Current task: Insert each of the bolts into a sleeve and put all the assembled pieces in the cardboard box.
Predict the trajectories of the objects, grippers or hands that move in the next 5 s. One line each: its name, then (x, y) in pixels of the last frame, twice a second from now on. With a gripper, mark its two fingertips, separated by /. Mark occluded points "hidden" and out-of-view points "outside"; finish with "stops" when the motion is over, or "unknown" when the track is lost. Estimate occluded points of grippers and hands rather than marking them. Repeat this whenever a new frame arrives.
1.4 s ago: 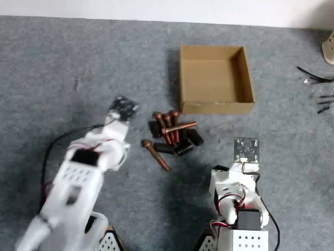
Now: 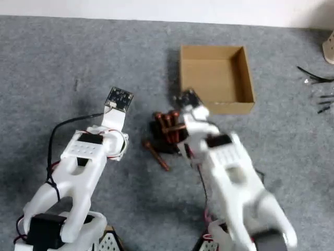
left gripper: (117, 144)/(121, 146) (117, 144)/(121, 146) (117, 144)/(121, 146) (117, 144)/(121, 146) (117, 144)/(121, 146) (125, 146)/(130, 147) (137, 150)/(145, 150) (139, 150)/(153, 148) (143, 151)/(160, 149) (149, 153)/(165, 150) (151, 151)/(165, 147)
right gripper: (187, 141)/(192, 139) (193, 135)/(200, 132) (195, 138)/(207, 133) (193, 139)/(206, 134) (196, 138)/(207, 135) (200, 137)/(210, 134) (203, 137)/(212, 134) (203, 135)/(212, 132) stops

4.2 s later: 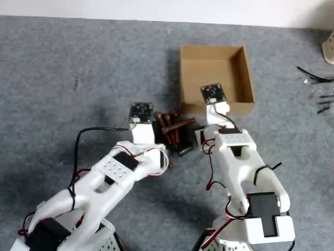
copper bolt: (160, 153) (160, 153) (159, 154) (154, 155) (147, 158) (144, 158) (138, 155) (127, 140) (117, 130) (121, 118) (138, 115)
black sleeve: hidden hidden hidden hidden hidden hidden hidden hidden (195, 134) (182, 130) (171, 131)
left gripper: (147, 154)/(164, 152) (151, 152)/(166, 149) (150, 151)/(162, 147) (145, 150)/(155, 147) (141, 150)/(150, 147) (137, 149)/(147, 147) (132, 146)/(141, 145) (120, 132)/(129, 131) (110, 124)/(120, 122) (113, 111)/(125, 109) (124, 106)/(137, 103)
right gripper: (202, 134)/(212, 131) (202, 134)/(212, 131) (202, 134)/(212, 131) (202, 134)/(212, 131) (202, 134)/(212, 131) (202, 134)/(212, 131) (202, 134)/(212, 131) (201, 134)/(210, 131) (192, 134)/(202, 130) (176, 129)/(186, 124) (164, 131)/(175, 125)

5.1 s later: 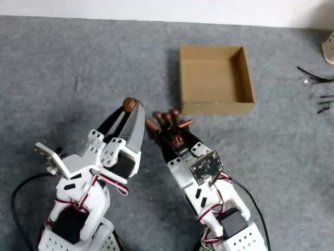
copper bolt: (142, 115) (145, 115) (148, 116) (150, 117) (151, 119) (157, 128) (161, 135) (167, 134) (179, 132) (194, 131) (201, 122)
black sleeve: (169, 131) (167, 135) (165, 137) (164, 139) (164, 140) (165, 140) (165, 139) (168, 135) (179, 132) (194, 130) (201, 121)
left gripper: (127, 106)/(139, 102) (130, 105)/(143, 102) (133, 106)/(146, 103) (135, 108)/(148, 105) (137, 110)/(150, 107) (144, 120)/(157, 119) (148, 127)/(171, 129) (141, 120)/(173, 124) (118, 118)/(138, 116) (97, 118)/(104, 117) (94, 120)/(98, 119)
right gripper: (162, 132)/(173, 126) (160, 135)/(171, 129) (159, 137)/(170, 131) (158, 139)/(169, 133) (157, 140)/(169, 133) (158, 141)/(169, 135) (158, 140)/(170, 134) (162, 137)/(173, 131) (172, 132)/(184, 127) (187, 129)/(198, 124) (195, 120)/(206, 116)

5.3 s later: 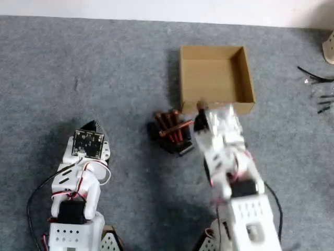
copper bolt: (205, 115) (213, 75) hidden hidden hidden (213, 93) stops
black sleeve: (205, 115) (213, 75) hidden hidden hidden (213, 92) (213, 92) (213, 92) (213, 92) (213, 92) hidden
black sleeve: (184, 149) (184, 149) (184, 149) (184, 149) (184, 149) hidden hidden hidden hidden (190, 162) (190, 163)
right gripper: (199, 113)/(210, 111) (208, 77)/(219, 76) (208, 83)/(221, 82) (207, 89)/(221, 88) (199, 104)/(212, 102) (182, 139)/(196, 134) (181, 146)/(193, 141) (183, 149)/(195, 145) (185, 152)/(198, 148) (189, 151)/(201, 149) (195, 147)/(207, 145)

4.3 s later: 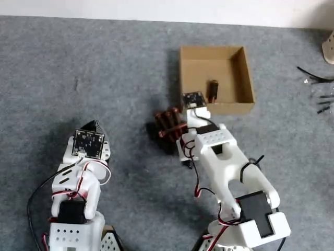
right gripper: (187, 153)/(199, 151) (193, 149)/(204, 146) (198, 145)/(210, 142) (201, 143)/(213, 141) (192, 153)/(203, 151) (186, 160)/(198, 157) stops

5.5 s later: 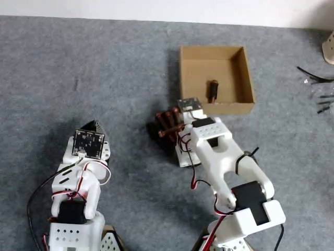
black sleeve: hidden hidden hidden (217, 152) (217, 151) (218, 146) (218, 139) (220, 132) (230, 128) (232, 124) (232, 124)
left gripper: (94, 121)/(98, 121) (94, 121)/(98, 121) (94, 121)/(98, 121) (94, 121)/(98, 121) (94, 121)/(98, 121) (96, 121)/(100, 121) (99, 121)/(103, 120) (110, 121)/(113, 122) (148, 127)/(151, 131) (166, 125)/(169, 131) (164, 125)/(169, 136)
right gripper: (188, 163)/(198, 160) (194, 158)/(204, 156) (214, 152)/(224, 151) (212, 151)/(222, 151) (213, 150)/(223, 150) (213, 145)/(223, 145) (213, 138)/(224, 138) (215, 131)/(226, 132) (223, 125)/(235, 127) (225, 122)/(238, 124) (225, 122)/(238, 124)

